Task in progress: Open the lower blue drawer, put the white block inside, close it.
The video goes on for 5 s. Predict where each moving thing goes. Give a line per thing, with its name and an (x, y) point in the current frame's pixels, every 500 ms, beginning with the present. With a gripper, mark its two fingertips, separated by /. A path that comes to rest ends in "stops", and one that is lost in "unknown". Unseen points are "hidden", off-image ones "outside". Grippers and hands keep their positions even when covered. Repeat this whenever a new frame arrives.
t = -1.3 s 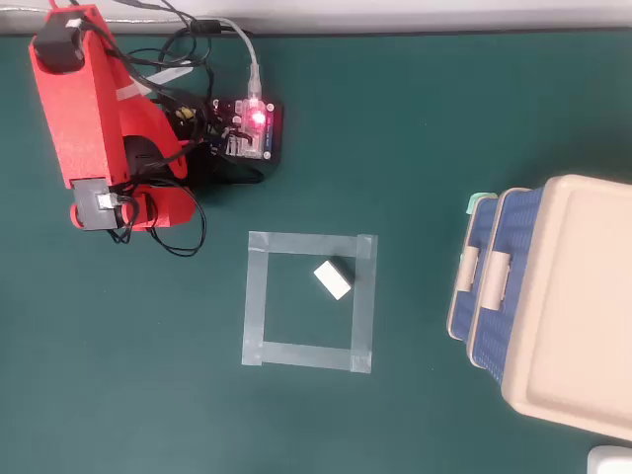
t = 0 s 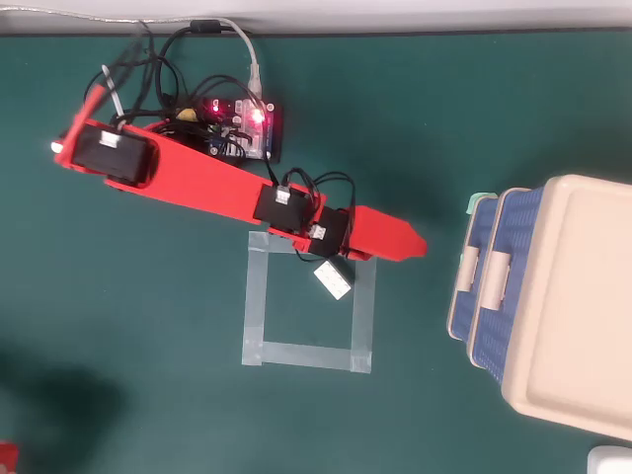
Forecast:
white block: (334, 278) (334, 278) (334, 278) (334, 278) (334, 278) (334, 278) (334, 278) (334, 278) (371, 271) (417, 261) (462, 250)
blue drawer with beige handle: (521, 280) (521, 280) (521, 280) (494, 275) (464, 269) (455, 267) stops
gripper: (396, 252)/(417, 249) (445, 251)/(459, 255) (473, 262)/(484, 266) (468, 280)/(472, 281) (386, 263)/(393, 266) (326, 261)/(345, 253) (317, 298)/(335, 277) (323, 300)/(341, 282) (326, 305)/(333, 299) (433, 263)/(441, 264) (429, 244)/(451, 244)

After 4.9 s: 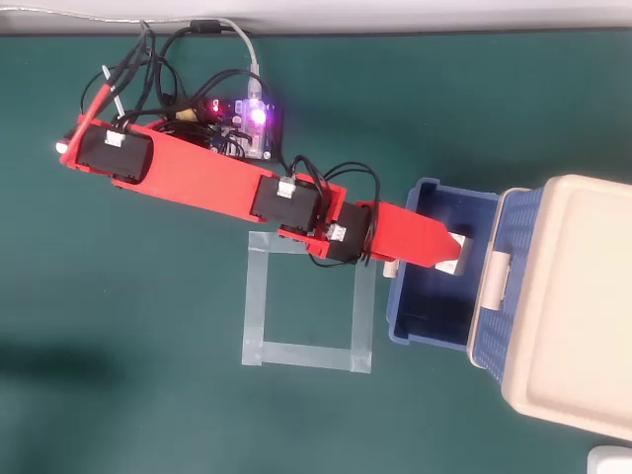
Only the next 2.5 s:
blue drawer with beige handle: (455, 267) (455, 267) (508, 278) (521, 280) stops
gripper: (433, 246)/(451, 247) (308, 245)/(334, 243) (440, 271)/(469, 268) (249, 289)/(281, 296) (149, 218)/(174, 212) (154, 209)/(180, 207)

